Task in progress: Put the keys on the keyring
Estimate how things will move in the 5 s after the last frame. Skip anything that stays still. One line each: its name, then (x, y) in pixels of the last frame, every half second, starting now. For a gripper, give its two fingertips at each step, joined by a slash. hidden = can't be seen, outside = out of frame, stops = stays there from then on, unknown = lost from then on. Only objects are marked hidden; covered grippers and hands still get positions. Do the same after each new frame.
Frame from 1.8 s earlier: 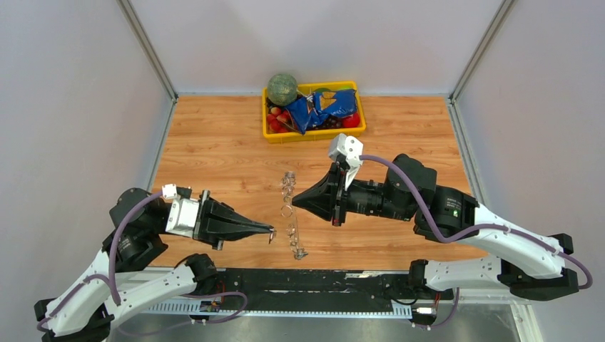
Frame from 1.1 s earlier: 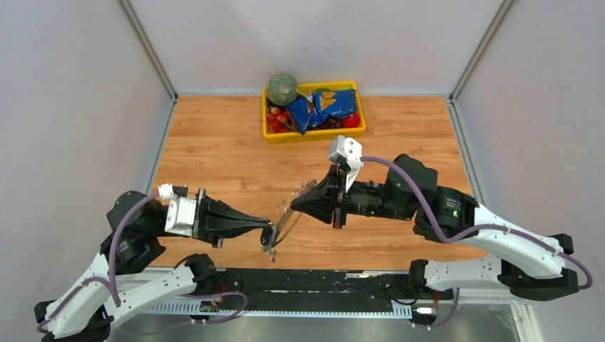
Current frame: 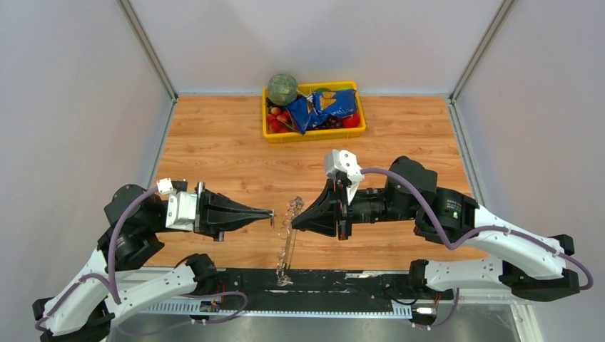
large metal keyring: (289, 239) (285, 241) (283, 240) (286, 236) (285, 230) (286, 226) (298, 228) (312, 231) (306, 239) (299, 237) (296, 236)
small black-headed key: (272, 219) (274, 224) (275, 225) (272, 227) (271, 227) (275, 220) (293, 214) (306, 218) hidden hidden (279, 197)
key with black tag: (285, 280) (282, 284) (284, 284) (301, 278) (288, 273) (272, 266) (285, 267) (299, 267) (295, 271) (283, 258) (280, 253)
robot's left gripper: (271, 214)/(271, 214) (274, 218)/(274, 218) (274, 220)/(274, 220) (272, 222)/(272, 222) (270, 224)/(270, 224) (274, 212)/(274, 212) (290, 210)/(290, 210) (304, 215)/(304, 215) (304, 222)/(304, 222) (296, 221)/(296, 221) (282, 193)/(282, 193)
robot's right gripper: (292, 224)/(292, 224) (288, 226)/(288, 226) (284, 224)/(284, 224) (285, 219)/(285, 219) (286, 210)/(286, 210) (290, 213)/(290, 213) (307, 214)/(307, 214) (315, 218)/(315, 218) (324, 219)/(324, 219) (324, 218)/(324, 218) (309, 216)/(312, 211)

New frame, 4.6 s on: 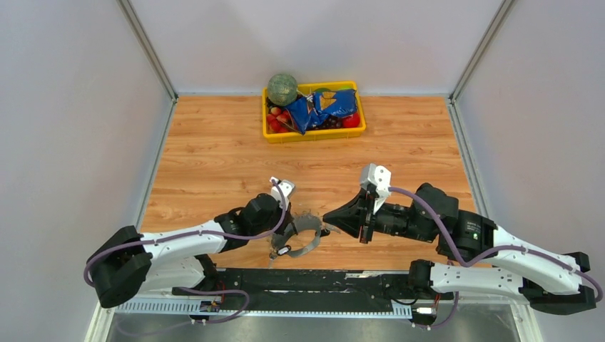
small black-headed key: hidden (279, 197) (261, 194) (258, 195) (260, 196) stops
robot's left gripper: (292, 217)/(292, 217) (276, 189)/(276, 189) (259, 186)/(259, 186) (255, 186)/(255, 186) (259, 188)/(259, 188) stops
robot's right gripper: (323, 218)/(323, 218) (306, 215)/(314, 205) (299, 208)/(311, 200) (293, 216)/(307, 212) (293, 221)/(305, 221) (294, 219)/(305, 220) (299, 215)/(308, 217) (302, 212)/(308, 214) stops

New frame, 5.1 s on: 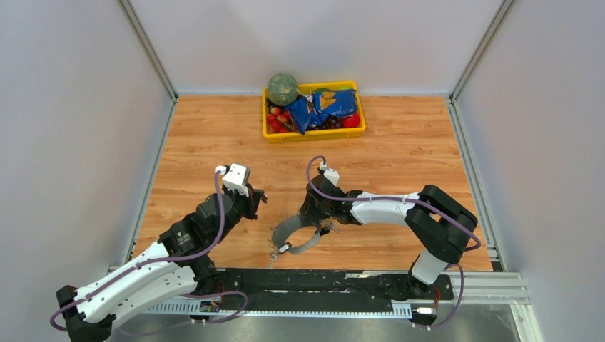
large metal keyring: (297, 233) (297, 232) (298, 231) (299, 231) (299, 231) (299, 231) (299, 231) (299, 231) (299, 226) (296, 203) (301, 203)
small black-headed key: (264, 197) (265, 198) (265, 199) (265, 199) (266, 199) (267, 200) (267, 200) (267, 200) (268, 199) (274, 201) (281, 197)
key with black tag: (280, 251) (280, 251) (280, 251) (281, 251) (281, 251) (281, 251) (281, 251) (281, 251) (282, 251) (286, 221) (295, 225)
robot's left gripper: (263, 191)/(263, 191) (263, 191)/(263, 191) (263, 191)/(263, 191) (264, 192)/(264, 192) (264, 192)/(264, 192) (265, 192)/(265, 192) (265, 193)/(265, 193) (265, 193)/(265, 193) (265, 192)/(265, 192) (271, 193)/(271, 193) (274, 189)/(275, 191)
robot's right gripper: (302, 210)/(307, 211) (299, 205)/(304, 206) (301, 204)/(306, 205) (305, 193)/(315, 194) (302, 198)/(309, 196) (304, 203)/(311, 201) (301, 207)/(306, 205) (304, 207)/(304, 207) (304, 201)/(304, 201) (302, 194)/(302, 194) (305, 193)/(305, 193)

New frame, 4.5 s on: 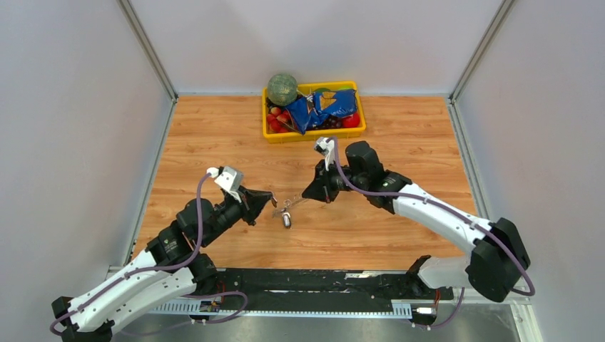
large metal keyring: (296, 201) (302, 204) (307, 206) (313, 211) (312, 216) (311, 215) (307, 212) (305, 212) (303, 215) (299, 229) (295, 228)
small black-headed key: (274, 201) (282, 197) (290, 192) (300, 188) (318, 189) (312, 190) (302, 189) (301, 190) (302, 193) (306, 206) (298, 206)
key with black tag: (286, 219) (295, 226) (305, 233) (309, 242) (305, 259) (310, 253) (308, 241) (286, 228) (268, 216) hidden hidden
robot's left gripper: (271, 193)/(271, 193) (274, 189)/(276, 191) (286, 190)/(287, 195) (304, 197)/(304, 208) (305, 196)/(305, 208) (305, 195)/(305, 207) (305, 197)/(305, 205) (304, 200)/(304, 200) (303, 203)/(303, 203) (296, 217)/(296, 217) (293, 219)/(293, 219)
robot's right gripper: (302, 194)/(302, 194) (305, 193)/(305, 193) (312, 198)/(312, 198) (313, 198)/(313, 198) (313, 196)/(313, 196) (312, 197)/(312, 197) (308, 197)/(308, 197) (309, 199)/(309, 196) (315, 202)/(318, 184) (313, 210)/(313, 198) (304, 213)/(304, 204)

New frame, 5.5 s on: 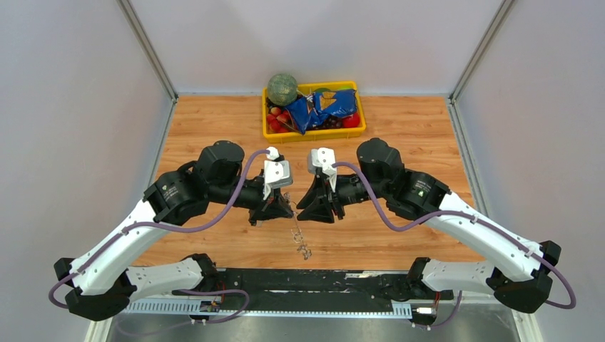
large metal keyring: (296, 225) (294, 228) (292, 229) (305, 217) (303, 216) (301, 219) (297, 215) (296, 217) (298, 216) (300, 207) (283, 197)
small black-headed key: (287, 201) (292, 202) (299, 203) (318, 193) (309, 192) (296, 196) (297, 191) (304, 192) (297, 191) (298, 183) (289, 176)
robot's left gripper: (292, 216)/(292, 216) (291, 216)/(291, 216) (290, 215)/(290, 215) (280, 200)/(281, 214) (293, 192)/(294, 205) (294, 193)/(294, 204) (294, 197)/(294, 205) (294, 199)/(294, 203) (296, 201)/(296, 201) (298, 193)/(298, 193) (279, 179)/(279, 179)
robot's right gripper: (297, 217)/(297, 208) (294, 217)/(294, 210) (293, 214)/(293, 214) (306, 204)/(306, 204) (307, 202)/(307, 202) (306, 202)/(306, 202) (299, 203)/(299, 203) (299, 202)/(299, 202) (298, 200)/(298, 200) (304, 207)/(307, 187) (306, 181)/(319, 161)

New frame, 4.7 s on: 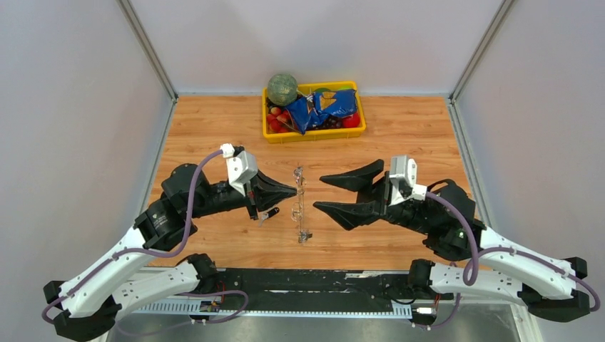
large metal keyring: (301, 204) (271, 191) (240, 178) (229, 183) (221, 190) (219, 190) (222, 189) (222, 190) (233, 192) (260, 196) (279, 200)
small black-headed key: (299, 180) (275, 171) (234, 159) hidden hidden hidden hidden hidden hidden (251, 180) (279, 181)
key with black tag: (268, 215) (268, 215) (268, 215) (268, 215) (268, 215) (266, 215) (263, 215) (265, 213) (277, 206) (297, 195) (304, 192)
robot's left gripper: (296, 191)/(296, 191) (267, 172)/(267, 172) (229, 164)/(229, 164) (213, 168)/(213, 168) (206, 171)/(206, 171) (206, 173)/(206, 173) (207, 174)/(207, 174) (207, 175)/(207, 175) (222, 176)/(222, 176) (253, 181)/(253, 181) (278, 187)/(278, 187)
robot's right gripper: (313, 202)/(319, 178) (300, 179)/(313, 164) (287, 201)/(297, 195) (272, 220)/(281, 216) (265, 217)/(272, 215) (263, 212)/(268, 211) (262, 210)/(262, 210) (264, 211)/(264, 211) (277, 203)/(277, 203) (296, 187)/(296, 187) (301, 183)/(301, 183)

